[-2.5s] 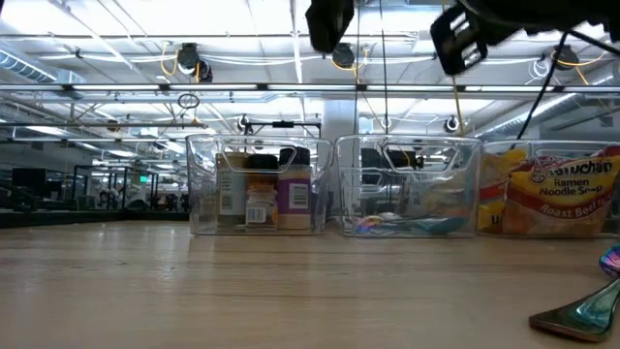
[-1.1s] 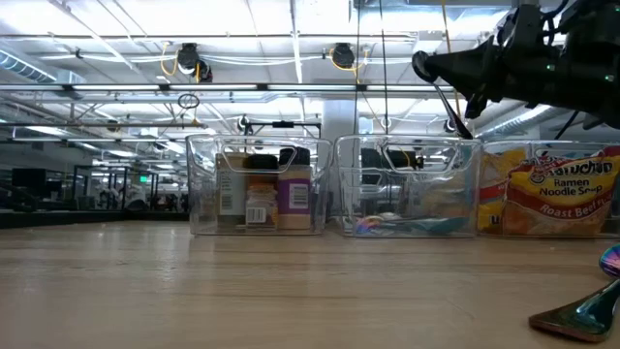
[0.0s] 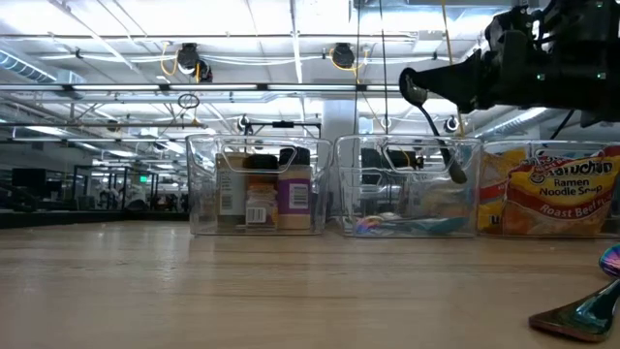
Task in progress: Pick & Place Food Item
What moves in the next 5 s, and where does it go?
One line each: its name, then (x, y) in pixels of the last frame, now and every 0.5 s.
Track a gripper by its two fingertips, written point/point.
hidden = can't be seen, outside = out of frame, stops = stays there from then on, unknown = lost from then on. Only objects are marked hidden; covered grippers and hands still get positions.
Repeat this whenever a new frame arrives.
dark metal spoon: (433, 127) (440, 141) (447, 142) (446, 138) (428, 147) (425, 177) (423, 215) (422, 222) stops
robot's right gripper: (412, 90)/(412, 90) (415, 102)/(415, 102) (434, 105)/(434, 105) (437, 98)/(437, 98) (417, 106)/(417, 106) (410, 129)/(410, 129) (409, 125)/(409, 127) (430, 58)/(411, 73) outside/(598, 173) outside/(617, 282) outside/(604, 302)

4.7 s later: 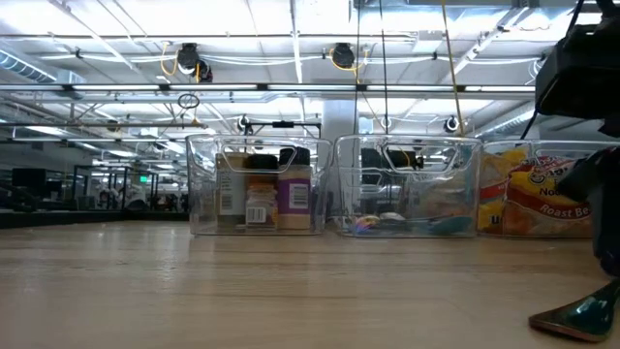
iridescent rainbow spoon: (593, 299) (593, 299) hidden hidden hidden (400, 48) (394, 56) (393, 57) (393, 58) (396, 80) (404, 133)
robot's left gripper: outside outside outside outside outside (404, 19)/outside (396, 53)/(415, 26) (392, 60)/(411, 36) (396, 53)/(415, 30) (400, 52)/(418, 29) (402, 52)/(420, 28)
robot's right gripper: outside/(603, 282) outside/(618, 311) outside outside (527, 74)/(527, 74) (440, 70)/(440, 70) (435, 46)/(435, 46) (420, 3)/(420, 3) outside outside (390, 82)/(390, 82)

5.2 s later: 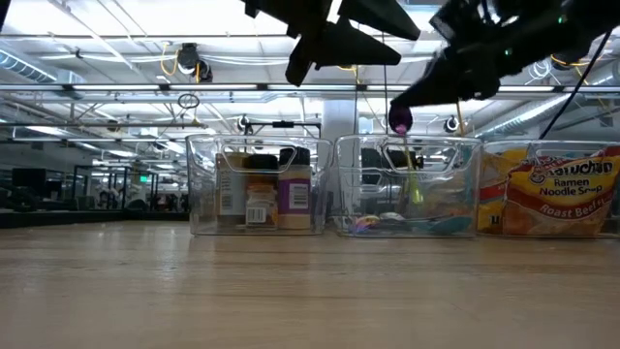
iridescent rainbow spoon: (408, 154) (422, 176) (423, 193) (415, 207) (411, 218) stops
robot's left gripper: (400, 57)/(417, 33) (400, 57)/(418, 32) (400, 56)/(418, 32) (398, 59)/(416, 36) (398, 59)/(416, 35) (397, 59)/(414, 40) outside outside (204, 65)/(200, 56) (162, 77)/(155, 66) (149, 80)/(138, 67)
robot's right gripper: (391, 111)/(391, 111) (402, 137)/(402, 137) (407, 146)/(407, 146) (408, 141)/(404, 143) (405, 122)/(398, 129) (437, 73)/(430, 89) (473, 46)/(462, 63) (484, 49)/(473, 65) (487, 65)/(476, 80) (501, 54)/(486, 69) (516, 50)/(497, 65)

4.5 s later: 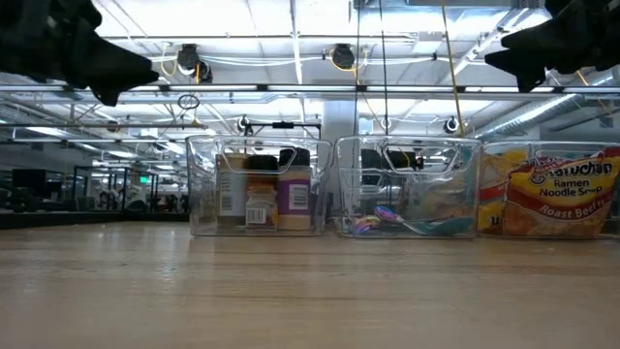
robot's left gripper: (162, 77)/(155, 66) (149, 80)/(138, 67) (151, 83)/(138, 71) (151, 83)/(138, 72) (151, 78)/(139, 68) stops
robot's right gripper: (501, 54)/(486, 69) (516, 50)/(497, 65) (500, 74)/(483, 85) (493, 105)/(478, 112) stops

